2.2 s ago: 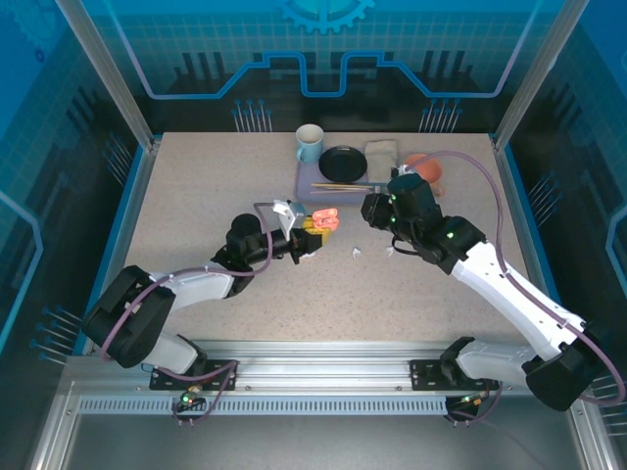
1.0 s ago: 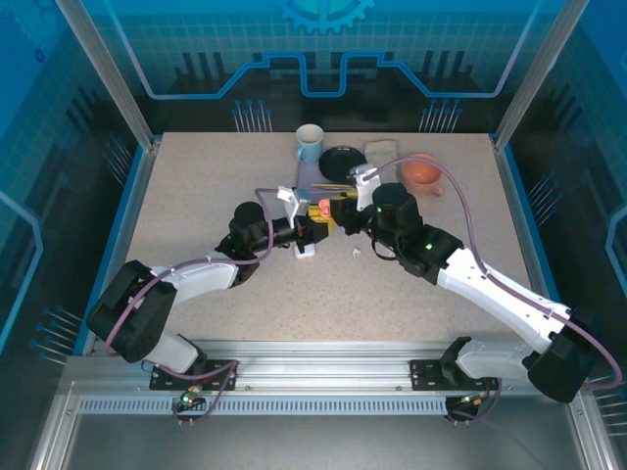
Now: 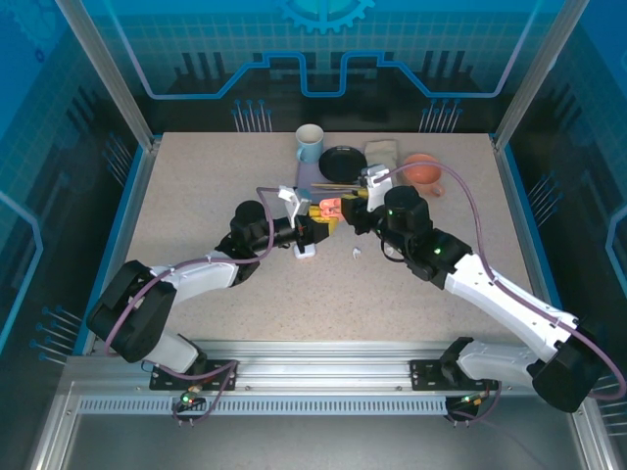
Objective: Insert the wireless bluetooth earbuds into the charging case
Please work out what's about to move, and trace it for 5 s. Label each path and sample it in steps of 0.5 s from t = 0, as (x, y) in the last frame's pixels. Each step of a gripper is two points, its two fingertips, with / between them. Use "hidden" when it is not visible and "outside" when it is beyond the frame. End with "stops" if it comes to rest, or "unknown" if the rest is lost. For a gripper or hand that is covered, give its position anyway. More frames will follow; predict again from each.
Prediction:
robot's right gripper: (345, 197)/(354, 193) (343, 199)/(352, 196) (342, 198)/(350, 195) (342, 200)/(349, 198) (337, 204)/(344, 201) (342, 201)/(349, 198) (346, 198)/(353, 196) (344, 199)/(351, 197) (341, 203)/(348, 199) (334, 202)/(349, 195) (334, 196)/(356, 188)

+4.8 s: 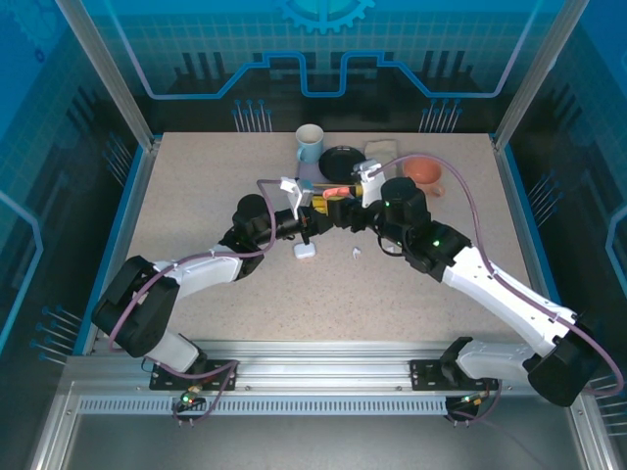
pink charging case: (337, 197) (336, 198) (338, 205) (342, 212) (346, 216) (348, 216) (349, 216) (348, 212) (316, 202) hidden hidden
pink earbud: hidden (341, 201) (343, 208) (348, 215) (352, 218) hidden hidden hidden hidden hidden hidden
robot's left gripper: (337, 204)/(340, 210) (337, 204)/(340, 209) (337, 205)/(340, 211) (343, 220)/(345, 226) (347, 221)/(348, 227) (348, 220)/(349, 226) (348, 221)/(350, 227) (350, 217)/(352, 223) (318, 202)/(323, 205) (282, 226)/(287, 224) (276, 234)/(288, 228)
robot's right gripper: (331, 199)/(351, 190) (349, 185)/(372, 184) (363, 188)/(369, 189) (354, 174)/(369, 177) (335, 186)/(345, 188) (337, 199)/(346, 201) (338, 197)/(347, 200) (341, 205)/(349, 205) (356, 208)/(368, 210) (347, 224)/(361, 226) (331, 235)/(348, 235)

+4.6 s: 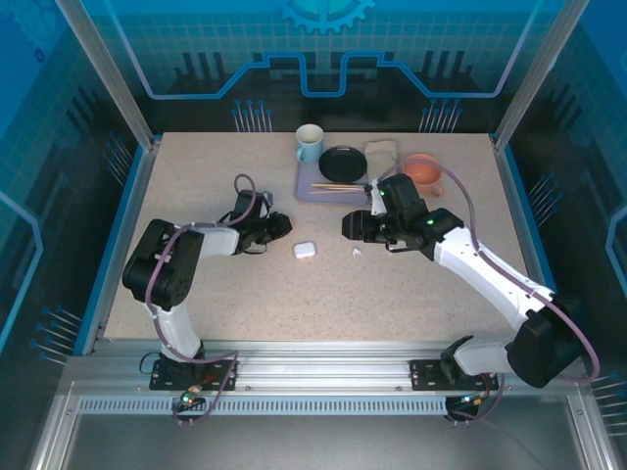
white charging case: (305, 250) (305, 250) (305, 250) (305, 250) (305, 250) (306, 250) (312, 244) (320, 220) stops
robot's left gripper: (283, 228)/(288, 226) (274, 234)/(288, 227) (241, 224)/(267, 208) (213, 219)/(237, 198) (214, 225)/(238, 204) (215, 227)/(238, 205) (226, 238)/(249, 219) (280, 239)/(299, 232) (306, 228)/(318, 225) (313, 220)/(323, 217) (319, 218)/(326, 216)
robot's right gripper: (345, 227)/(359, 229) (327, 237)/(345, 236) (300, 241)/(329, 237) (293, 249)/(319, 244) (295, 251)/(317, 247) (296, 251)/(316, 249) (304, 244)/(323, 246) (313, 209)/(330, 218) stops

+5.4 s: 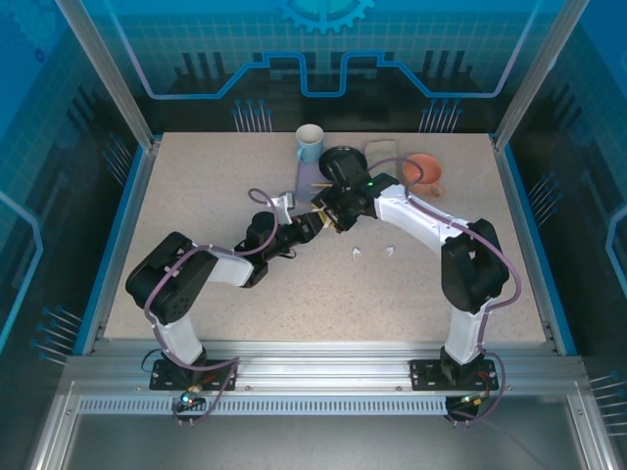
white charging case: (322, 218) (325, 218) (326, 218) (328, 219) (329, 220) (329, 220) (330, 219) (331, 217) (332, 215) stops
robot's left gripper: (320, 217)/(324, 216) (322, 216)/(326, 215) (324, 213)/(327, 212) (327, 220)/(330, 220) (326, 222)/(329, 222) (327, 220)/(330, 220) (327, 220)/(330, 220) (327, 219)/(330, 219) (330, 215)/(333, 216) stops
robot's right gripper: (318, 208)/(330, 222) (323, 199)/(339, 220) (356, 198)/(375, 210) (339, 212)/(355, 213) (336, 215)/(350, 216) (334, 219)/(348, 219) (346, 221)/(360, 223) (354, 217)/(367, 220) (348, 217)/(355, 219) (345, 220)/(350, 222) (344, 217)/(348, 219)

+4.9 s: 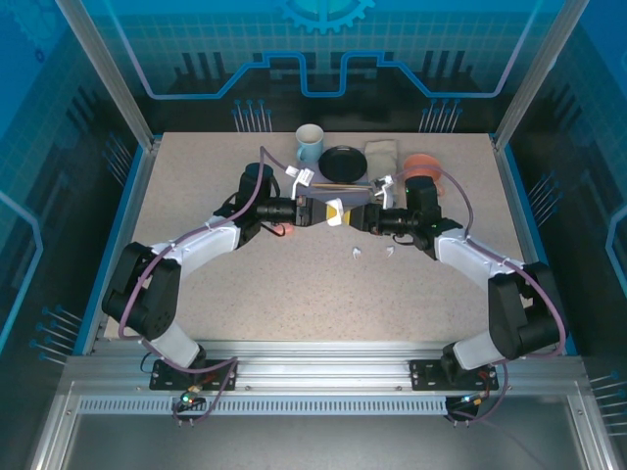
white charging case: (334, 211) (336, 210) (336, 209) (338, 209) (340, 210) (335, 219) (328, 223) (324, 221) stops
robot's left gripper: (333, 213)/(335, 213) (335, 211)/(337, 211) (334, 211)/(338, 211) (327, 208)/(335, 210) (315, 208)/(323, 210) (321, 207)/(327, 208) (317, 224)/(323, 222) stops
robot's right gripper: (344, 218)/(349, 220) (342, 214)/(345, 214) (343, 214)/(343, 214) (346, 210)/(346, 210) (352, 213)/(352, 213) (347, 222)/(347, 222) (337, 222)/(337, 222) (334, 219)/(334, 219) stops

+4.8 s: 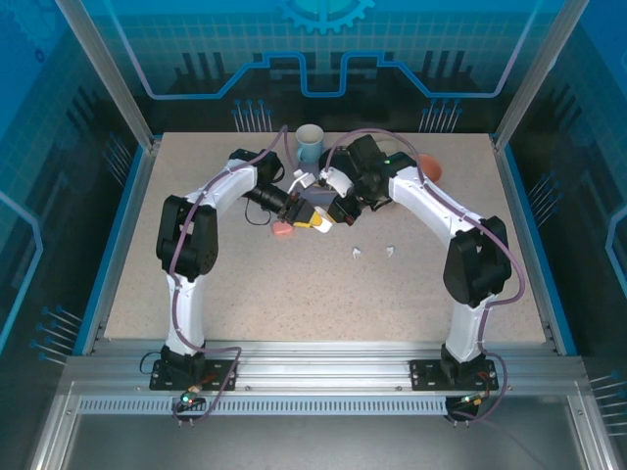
white charging case: (321, 220) (320, 223) (331, 222) (333, 228) (321, 230) stops
robot's left gripper: (318, 226)/(320, 225) (317, 230)/(319, 229) (328, 228)/(331, 232) (332, 232)/(335, 237) (322, 234)/(324, 240) stops
robot's right gripper: (330, 217)/(330, 217) (341, 195)/(353, 187) (372, 196)/(390, 195) (373, 228)/(392, 231) (357, 245)/(376, 248) (354, 246)/(372, 252) (352, 246)/(367, 252) (351, 249)/(364, 253) stops

